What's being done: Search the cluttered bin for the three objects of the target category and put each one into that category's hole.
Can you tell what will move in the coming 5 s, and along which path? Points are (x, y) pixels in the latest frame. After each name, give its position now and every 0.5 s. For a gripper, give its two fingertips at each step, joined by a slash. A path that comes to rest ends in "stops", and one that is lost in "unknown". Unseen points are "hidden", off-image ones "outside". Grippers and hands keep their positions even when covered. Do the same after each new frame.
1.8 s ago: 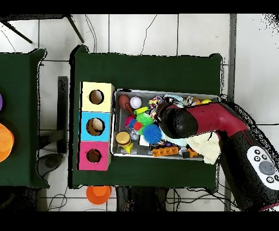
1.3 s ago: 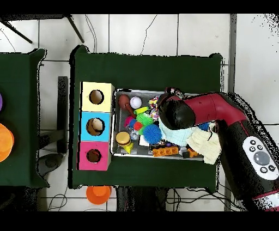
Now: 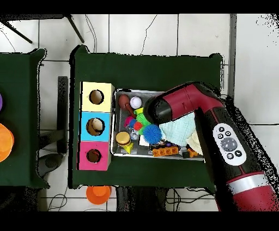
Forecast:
light blue knitted cloth: (177, 122) (177, 122) (177, 122) (177, 122) (177, 122) (177, 122) (177, 122) (177, 123) (173, 124) (164, 127) (157, 130)
gripper: (169, 108)/(171, 99) (170, 114)/(172, 105) (172, 119)/(173, 111) (171, 121)/(172, 113) (171, 121)/(172, 113) (172, 119)/(172, 119) (172, 119)/(172, 119) (176, 123)/(176, 123) (172, 124)/(172, 124) (162, 131)/(162, 131) (161, 134)/(161, 134)

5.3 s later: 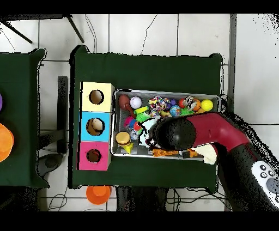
light blue knitted cloth: (153, 130) (141, 123) (135, 120) stops
gripper: (156, 134)/(156, 134) (139, 126)/(139, 126) (127, 130)/(129, 122) (123, 132)/(126, 122) (128, 131)/(131, 121) (139, 126)/(143, 117) (149, 123)/(153, 114) (151, 122)/(154, 114) (154, 118)/(158, 110) (158, 114)/(161, 106) (161, 110)/(164, 102)

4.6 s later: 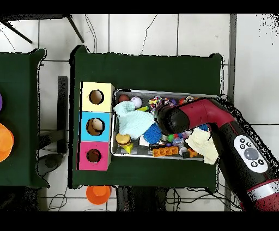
gripper: (159, 113)/(162, 105) (161, 109)/(164, 102) (161, 108)/(163, 101) (161, 109)/(163, 101) (168, 107)/(170, 99) (173, 104)/(176, 96) (170, 113)/(173, 105) (168, 116)/(171, 108) (166, 118)/(168, 111) stops

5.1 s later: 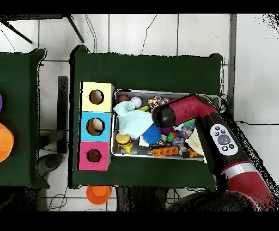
pale yellow plush toy: hidden hidden hidden hidden hidden (149, 120) (136, 125) (121, 138) (109, 145) (98, 150) (88, 154)
gripper: (167, 116)/(168, 112) (167, 115)/(167, 115) (169, 115)/(169, 115) (174, 118)/(174, 118) (170, 120)/(170, 120) (152, 121)/(152, 121) (141, 126)/(141, 126) (126, 137)/(126, 137) (111, 147)/(111, 147) (102, 150)/(102, 150) (89, 153)/(89, 153)

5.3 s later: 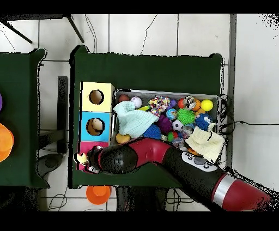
pale yellow plush toy: (82, 159) (86, 158) (89, 156) (90, 156) (89, 158) (91, 154) (91, 154) (93, 153) stops
gripper: (87, 159)/(87, 159) (92, 157)/(92, 157) (93, 156)/(93, 156) (94, 157)/(94, 157) (92, 162)/(95, 154) (93, 163)/(97, 154) (94, 162)/(98, 153) (97, 160)/(101, 151) (100, 158)/(103, 150) (99, 157)/(102, 150) (100, 154)/(100, 154)

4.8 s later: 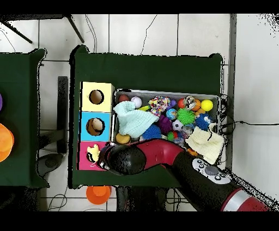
gripper: (100, 153)/(100, 153) (99, 154)/(99, 154) (95, 157)/(95, 157) (93, 159)/(93, 159) (94, 160)/(94, 160) (95, 158)/(95, 158) (95, 156)/(95, 156) (95, 159)/(95, 159) stops

